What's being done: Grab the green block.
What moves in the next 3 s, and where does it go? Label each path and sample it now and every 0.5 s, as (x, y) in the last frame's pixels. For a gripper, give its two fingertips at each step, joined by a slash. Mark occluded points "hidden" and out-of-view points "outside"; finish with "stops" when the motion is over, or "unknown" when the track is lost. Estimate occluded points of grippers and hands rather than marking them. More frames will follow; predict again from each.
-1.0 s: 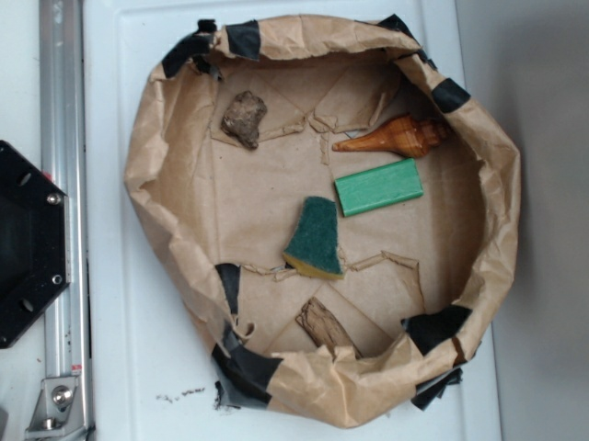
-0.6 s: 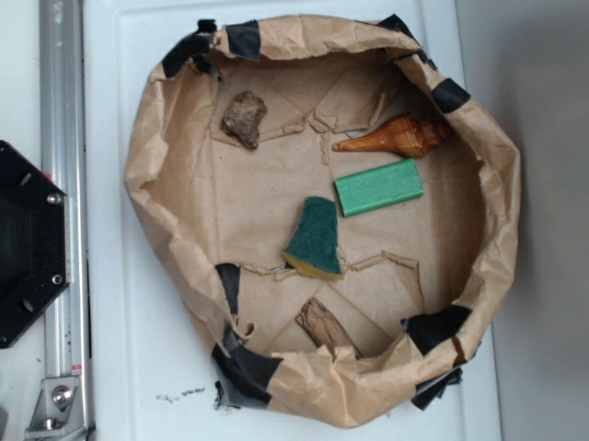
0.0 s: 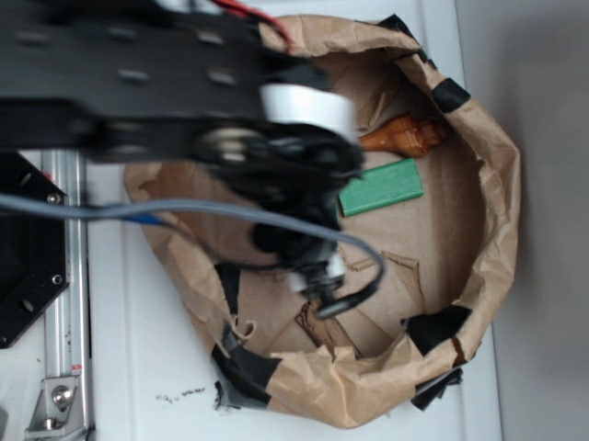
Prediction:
green block: (378, 187) (378, 187) (386, 193) (395, 200) (382, 201) (344, 193) (336, 186)
green and yellow sponge: (314, 239) (314, 239) (314, 239) (314, 239) (306, 235) (288, 227) (286, 224)
orange-brown spiral shell: (396, 137) (396, 137) hidden hidden hidden (392, 125) (392, 125)
black robot gripper: (283, 244)/(293, 156) (336, 234)/(342, 150) (367, 233)/(371, 153) (393, 235)/(396, 158) (378, 233)/(383, 167) (314, 227)/(323, 169) (300, 224)/(311, 162)

